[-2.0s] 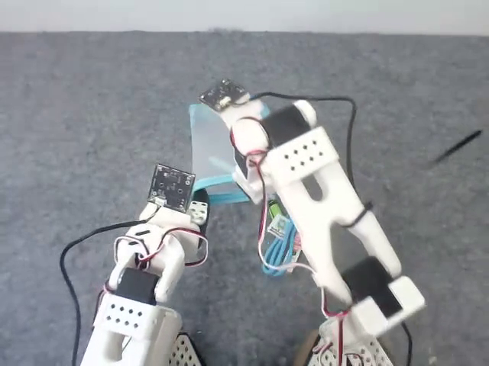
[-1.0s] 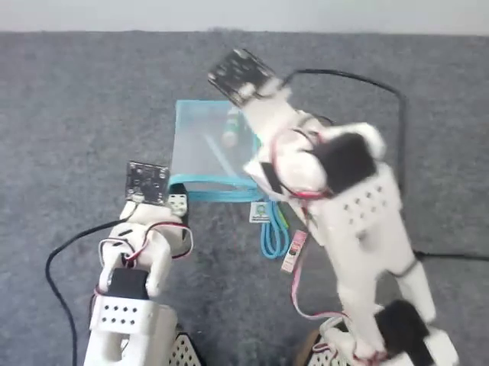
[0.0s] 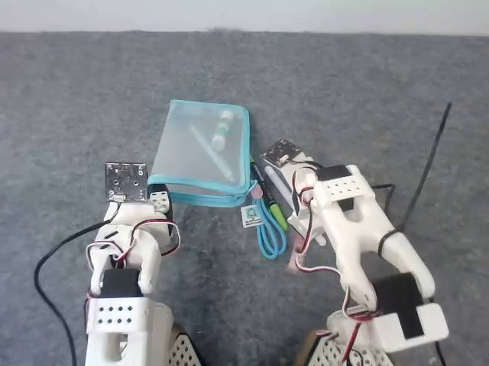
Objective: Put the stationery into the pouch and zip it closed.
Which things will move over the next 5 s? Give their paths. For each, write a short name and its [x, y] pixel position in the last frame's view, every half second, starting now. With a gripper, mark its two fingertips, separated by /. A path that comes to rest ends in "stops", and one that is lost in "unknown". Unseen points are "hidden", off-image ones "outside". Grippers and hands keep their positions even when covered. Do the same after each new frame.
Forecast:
translucent pouch with blue zipper: [204, 153] [204, 153] [204, 153] [208, 152] [210, 151] [213, 150] [222, 149] [228, 147] [217, 149] [198, 152] [196, 152]
lavender and cream pen: [289, 198] [293, 199] [321, 186] [267, 218] [245, 226] [237, 207] [226, 172] [215, 136] [203, 137] [188, 138] [187, 138]
small pink case: [297, 253] [310, 256] [315, 257] hidden hidden hidden [315, 257] hidden [315, 257] stops
white and green glue stick: [222, 130] [222, 130] [222, 130] [226, 129] [227, 128] [229, 127] [233, 126] hidden [234, 126] [221, 130] [219, 130]
light blue pen: [212, 153] [212, 153] [212, 153] [217, 151] [219, 150] [219, 150] hidden hidden [226, 144] [208, 146] [206, 146]
left gripper: [151, 184]/[155, 184] [151, 184]/[155, 184] [151, 184]/[155, 184] [159, 183]/[164, 183] [163, 183]/[167, 183] [168, 183]/[173, 183] [186, 185]/[191, 186] [200, 187]/[205, 188] [173, 183]/[177, 183] [147, 181]/[152, 181] [146, 181]/[151, 181]
right gripper: [284, 205]/[301, 192] [295, 208]/[304, 202] [325, 203]/[332, 200] [279, 230]/[283, 225] [257, 235]/[261, 231] [249, 218]/[253, 213] [239, 186]/[246, 180] [241, 152]/[254, 143] [273, 155]/[290, 145] [290, 211]/[306, 200] [293, 228]/[307, 219]

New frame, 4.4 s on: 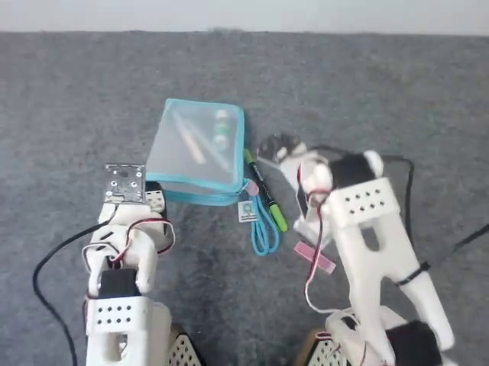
translucent pouch with blue zipper: [198, 153] [197, 152] [195, 152] [195, 152] [199, 151] [202, 150] [207, 147] [213, 143] [210, 140] [214, 144] [205, 152]
lavender and cream pen: [189, 138] [187, 138] [185, 138] [185, 138] [187, 136] [189, 136] [192, 134] [195, 132] [193, 130] [201, 131] [201, 135]
small pink case: [315, 257] [313, 258] [312, 258] [313, 251] [312, 221] [257, 219] hidden hidden hidden [209, 137] [199, 140]
white and green glue stick: [221, 130] [219, 130] [218, 130] [217, 129] [220, 129] [222, 128] hidden hidden hidden [238, 122] [231, 128]
light blue pen: [208, 146] [206, 146] [205, 146] [205, 145] [208, 145] [210, 144] [213, 140] [216, 135] [213, 131] [220, 133] [218, 139]
left gripper: [147, 181]/[152, 181] [146, 181]/[151, 181] [145, 181]/[150, 181] [145, 181]/[150, 181] [150, 180]/[155, 180] [155, 179]/[159, 179] [169, 180]/[174, 180] [190, 182]/[194, 183] [194, 182]/[199, 182] [184, 181]/[188, 182] [157, 182]/[162, 182]
right gripper: [289, 207]/[306, 197] [292, 224]/[306, 215] [296, 241]/[307, 233] [302, 248]/[311, 241] [306, 220]/[314, 214] [248, 217]/[256, 210] [227, 195]/[234, 188] [229, 160]/[237, 153] [220, 154]/[234, 144] [238, 152]/[255, 140] [255, 173]/[272, 162]

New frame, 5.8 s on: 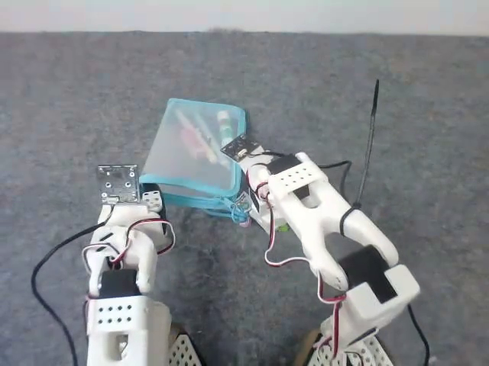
translucent pouch with blue zipper: [196, 154] [196, 154] [200, 152] [209, 148] [217, 144] [218, 144] [222, 143] [227, 140] [201, 136] [191, 142] [210, 147]
lavender and cream pen: [196, 136] [196, 136] [199, 135] [206, 130] [212, 126] [212, 125] [212, 124] [214, 120] [186, 126] [178, 135] [197, 137]
small pink case: [193, 143] [193, 143] [196, 141] [203, 135] [209, 131] [209, 131] [209, 130] [214, 128] [184, 133] [172, 139] [181, 135]
green and black marker: [266, 191] [285, 185] [290, 191] [266, 214] [250, 233] [256, 221] [252, 196] [244, 162] [227, 143] hidden hidden
white and green glue stick: [226, 132] [226, 132] [229, 129] [235, 123] [240, 117] [240, 117] [241, 117] hidden [210, 109] hidden [221, 122]
light blue pen: [213, 141] [213, 141] [216, 139] [223, 133] [228, 128] [229, 128] [230, 127] hidden [202, 121] [191, 129] [208, 131]
left gripper: [144, 183]/[149, 183] [144, 183]/[149, 183] [150, 182]/[154, 182] [163, 180]/[168, 180] [174, 178]/[179, 178] [176, 178]/[181, 178] [181, 178]/[186, 178] [198, 178]/[202, 179] [189, 179]/[195, 181] [180, 180]/[189, 185] [182, 179]/[190, 185]
right gripper: [258, 196]/[272, 187] [281, 189]/[289, 184] [290, 196]/[296, 192] [272, 223]/[277, 218] [257, 241]/[262, 236] [253, 222]/[258, 217] [248, 196]/[253, 191] [240, 162]/[246, 157] [227, 149]/[236, 142] [202, 145]/[220, 133] [230, 148]/[248, 135]

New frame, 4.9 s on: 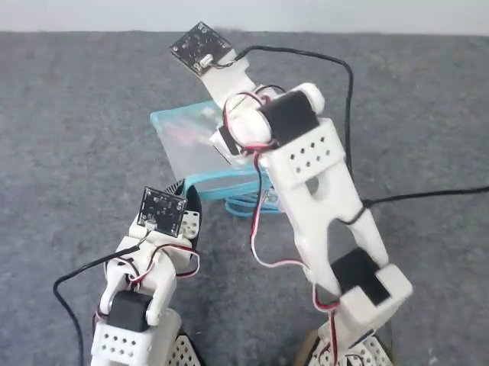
translucent pouch with blue zipper: [210, 147] [209, 149] [209, 149] [209, 149] [209, 149] [230, 157] [258, 169] [259, 166] [253, 165] [248, 164] [241, 156]
lavender and cream pen: [197, 136] [197, 137] [197, 137] [197, 137] [197, 137] [224, 144] [259, 153] [263, 151] [258, 150] [254, 149] [247, 142]
small pink case: [182, 136] [178, 134] [178, 134] [178, 134] [178, 134] [209, 138] [251, 140] [256, 137] [250, 135] [244, 133] [234, 129]
green and black marker: hidden [216, 132] [216, 132] [216, 132] [216, 132] [243, 143] [281, 158] [283, 156] [278, 154] [274, 152] [263, 144]
white and green glue stick: [221, 121] [220, 123] [220, 123] [220, 123] [220, 123] [250, 133] [293, 150] [296, 149] [290, 148] [284, 146] [273, 135]
light blue pen: [208, 131] [207, 132] [207, 132] [207, 132] [207, 132] [234, 141] [272, 154] [275, 152] [271, 150] [266, 149] [256, 142]
left gripper: [184, 179]/[193, 185] [173, 178]/[181, 183] [173, 178]/[181, 183] [173, 178]/[181, 183] [173, 178]/[181, 183] [188, 184]/[195, 188] [199, 190]/[204, 193] [193, 185]/[198, 186] [190, 183]/[195, 184] [187, 181]/[192, 182] [187, 181]/[191, 182]
right gripper: [226, 138]/[244, 125] [245, 187]/[263, 175] [251, 186]/[265, 176] [257, 185]/[267, 178] [263, 184]/[270, 179] [252, 203]/[257, 198] [234, 218]/[240, 214] [236, 216]/[247, 206] [243, 216]/[268, 192] [250, 216]/[288, 178] [257, 199]/[286, 166]

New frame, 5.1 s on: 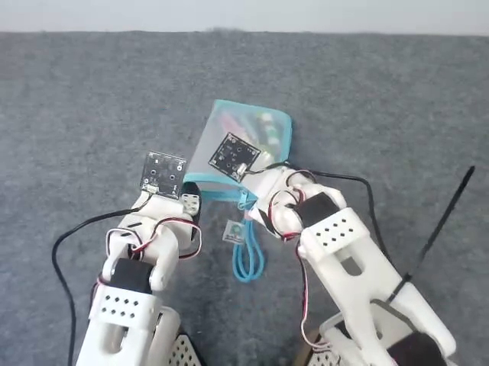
translucent pouch with blue zipper: [240, 154] [237, 148] [235, 140] [231, 128] [228, 133] [227, 137] [225, 140] [225, 140] [226, 140] [226, 139] [231, 137]
lavender and cream pen: [246, 141] hidden hidden hidden hidden hidden [236, 130] [236, 130] [237, 130] stops
small pink case: [232, 128] [231, 125] [230, 122] hidden hidden hidden [227, 120] [227, 120] [228, 119] [229, 116] [231, 112]
green and black marker: [261, 143] hidden hidden hidden hidden hidden [252, 134] [254, 135] stops
light blue pen: [254, 141] hidden hidden hidden hidden hidden [247, 131] stops
left gripper: [186, 181]/[191, 182] [179, 174]/[196, 176] [172, 168]/[200, 172] [187, 176]/[220, 185] [213, 181]/[236, 192] [209, 175]/[215, 180] [204, 174]/[209, 177] [206, 174]/[211, 178] stops
right gripper: [258, 196]/[286, 163] [262, 185]/[277, 167] [263, 171]/[268, 166] [250, 155]/[255, 151] [243, 165]/[249, 161] [254, 175]/[263, 168] [282, 179]/[300, 165] [263, 191]/[288, 171] [230, 202]/[262, 172] [220, 185]/[243, 163] [232, 180]/[239, 174]

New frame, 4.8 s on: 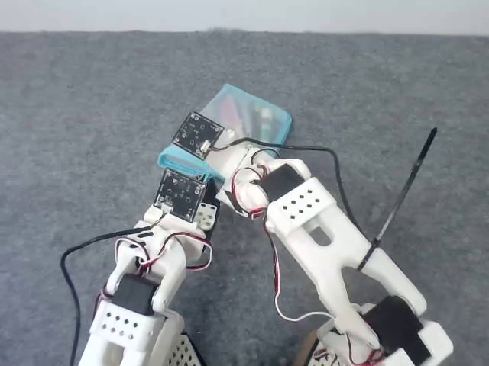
translucent pouch with blue zipper: [226, 137] [238, 136] [255, 143] [244, 150] [244, 150] [243, 149] [241, 148] [238, 148] [236, 148] [235, 150] [235, 152]
lavender and cream pen: [238, 127] hidden [254, 129] [248, 140] [248, 139] [248, 139] [247, 138] [244, 137] [242, 137] [239, 141] [238, 143]
small pink case: [229, 114] [233, 110] [241, 118] [238, 119] [238, 118] [238, 116] [236, 117] [233, 119] [229, 122] [226, 124] [224, 126]
green and black marker: [254, 133] [259, 130] hidden [265, 140] [265, 140] [264, 140] [263, 139] [261, 139] [259, 139] [256, 142] [254, 144]
white and green glue stick: [266, 129] [270, 127] hidden [275, 133] [275, 133] [274, 133] [273, 133] [271, 133] [268, 133] [265, 134] [263, 136]
light blue pen: [248, 127] hidden hidden [258, 132] [257, 131] [257, 131] [255, 131] [253, 132] [251, 134] [248, 136] [245, 137]
left gripper: [206, 175]/[212, 178] [210, 176]/[216, 180] [199, 174]/[206, 177] [184, 169]/[190, 170] [185, 169]/[191, 170] [187, 169]/[192, 171] [186, 168]/[192, 170] [184, 167]/[190, 168] stops
right gripper: [223, 181]/[231, 173] [246, 180]/[251, 175] [287, 187]/[292, 182] [313, 182]/[338, 166] [280, 194]/[309, 174] [248, 206]/[279, 181] [234, 211]/[265, 184] [234, 211]/[262, 184] [232, 211]/[258, 184] [227, 214]/[255, 188] [223, 216]/[253, 191]

